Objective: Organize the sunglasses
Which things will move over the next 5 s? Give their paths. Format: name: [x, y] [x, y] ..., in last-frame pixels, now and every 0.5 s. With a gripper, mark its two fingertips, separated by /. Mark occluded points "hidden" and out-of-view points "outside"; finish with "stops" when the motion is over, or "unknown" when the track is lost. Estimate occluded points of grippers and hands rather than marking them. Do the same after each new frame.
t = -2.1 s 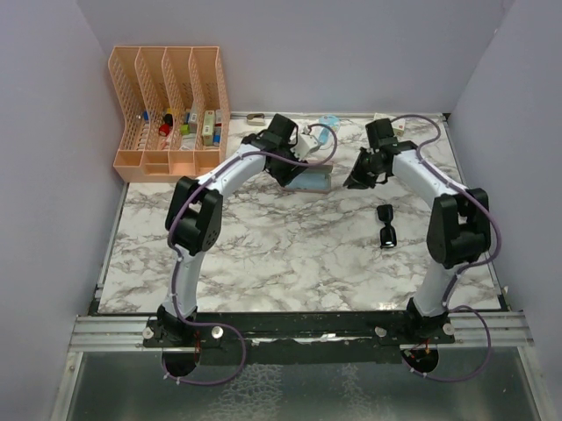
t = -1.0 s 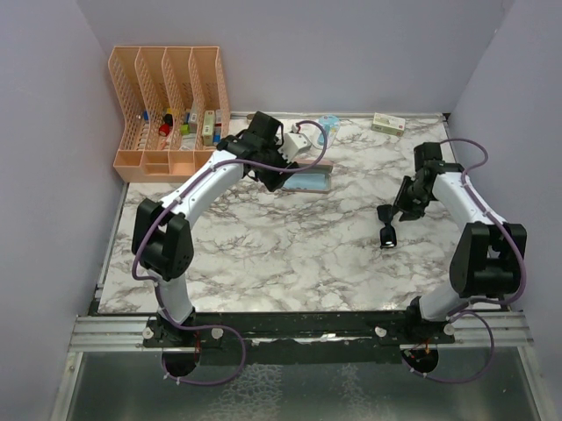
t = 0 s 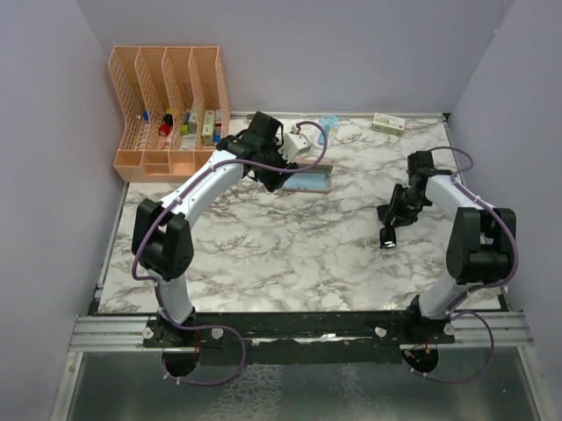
black sunglasses: [386, 226] [383, 226] [384, 224] [354, 209] [305, 225] [281, 240] stops
robot's left gripper: [271, 172]/[282, 187] [271, 172]/[282, 187] [271, 173]/[281, 187] [270, 172]/[280, 186] [221, 158]/[234, 171] [197, 176]/[210, 188] [204, 175]/[216, 191] [208, 171]/[219, 188] [214, 173]/[224, 190] [263, 198]/[261, 219] [285, 213]/[279, 233]
robot's right gripper: [386, 222]/[393, 225] [383, 223]/[389, 225] [383, 222]/[384, 222] [361, 202]/[362, 203] [306, 220]/[307, 220] [279, 240]/[279, 240] [275, 244]/[277, 242] [273, 237]/[278, 232] [280, 228]/[296, 216] [338, 182]/[360, 185] [341, 200]/[364, 203]

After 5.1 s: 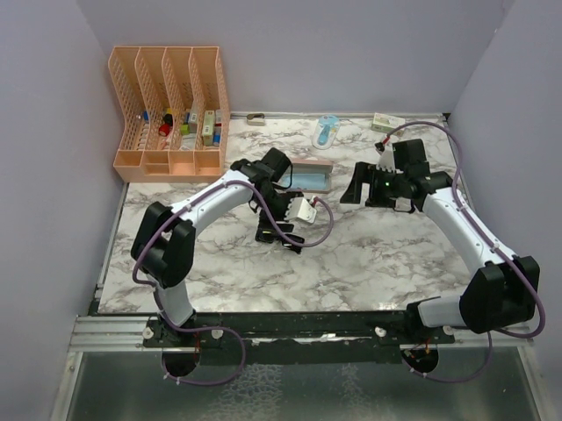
black sunglasses: [279, 239] [279, 239] [279, 240] [279, 241] [282, 236] [285, 230] stops
robot's left gripper: [287, 217]/[281, 235] [285, 232]/[279, 245] [285, 235]/[281, 244] [283, 238]/[280, 244] [282, 241]/[281, 243] [292, 222]/[292, 223] [285, 207]/[285, 208] [283, 208]/[276, 231] [291, 210]/[284, 233] [292, 218]/[285, 240] [291, 223]/[285, 243]
robot's right gripper: [342, 200]/[365, 203] [344, 200]/[367, 204] [345, 202]/[369, 206] [346, 202]/[369, 206] [346, 204]/[370, 207] [350, 200]/[373, 204] [353, 200]/[377, 205] [353, 201]/[376, 207] [353, 208]/[376, 214] stops

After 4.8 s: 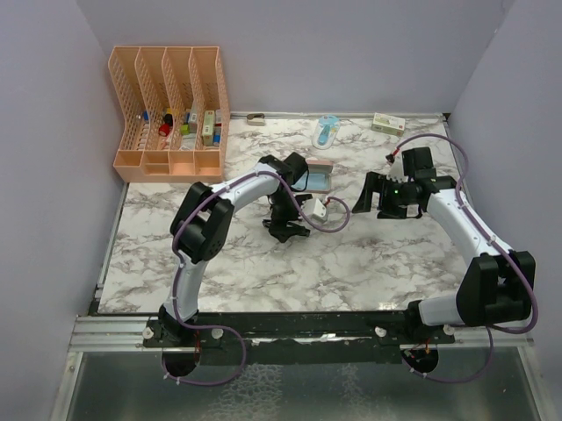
black sunglasses: [286, 228] [286, 229] [287, 228] [289, 223] [294, 206] [295, 189] [298, 179] [301, 177] [305, 181] stops
robot's left gripper: [291, 222]/[285, 243] [290, 227]/[286, 239] [289, 230]/[287, 236] [291, 226]/[289, 232] [297, 205]/[296, 212] [299, 186]/[298, 192] [301, 178]/[299, 184] [306, 176]/[305, 183] [309, 182]/[308, 189] stops

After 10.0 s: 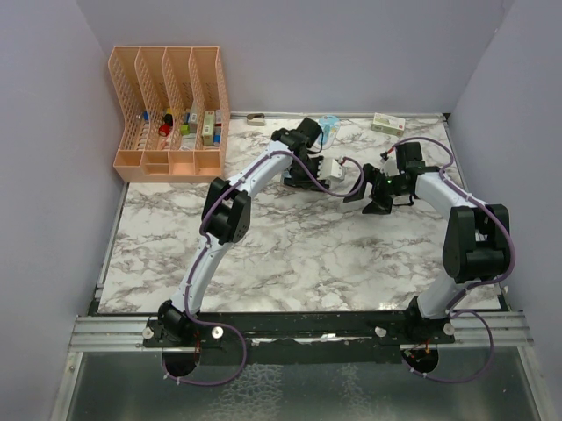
robot's left gripper: [308, 183]/[307, 189] [308, 181]/[307, 186] [308, 175]/[307, 181] [308, 175]/[308, 181] [307, 179]/[306, 185] [307, 179]/[307, 184] [307, 179]/[306, 184] [307, 175]/[306, 189] [306, 172]/[306, 186] [304, 166]/[304, 176] [303, 187]/[303, 188]

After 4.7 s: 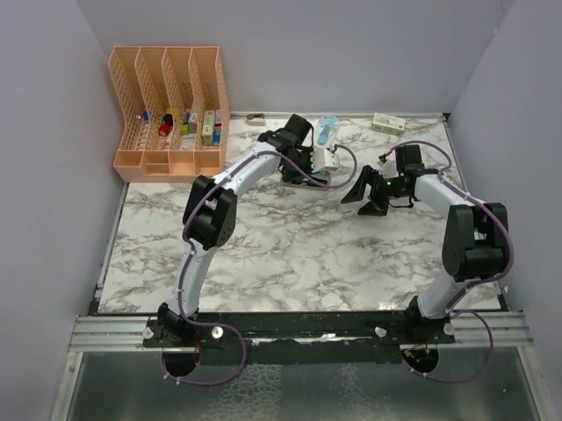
robot's left gripper: [303, 178]/[303, 179] [305, 184]/[305, 185] [308, 182]/[308, 182] [308, 184]/[308, 185] [310, 181]/[310, 181] [309, 172]/[309, 173] [279, 136]/[279, 136] [287, 126]/[287, 126] [302, 127]/[303, 128] [306, 132]/[306, 132] [306, 133]/[306, 133]
robot's right gripper: [343, 201]/[358, 212] [344, 199]/[358, 210] [344, 199]/[358, 210] [344, 200]/[358, 211] [344, 201]/[358, 212] [343, 200]/[357, 212] [343, 198]/[353, 207] [335, 186]/[343, 194] [326, 189]/[331, 195] [321, 186]/[325, 191] [320, 188]/[324, 192]

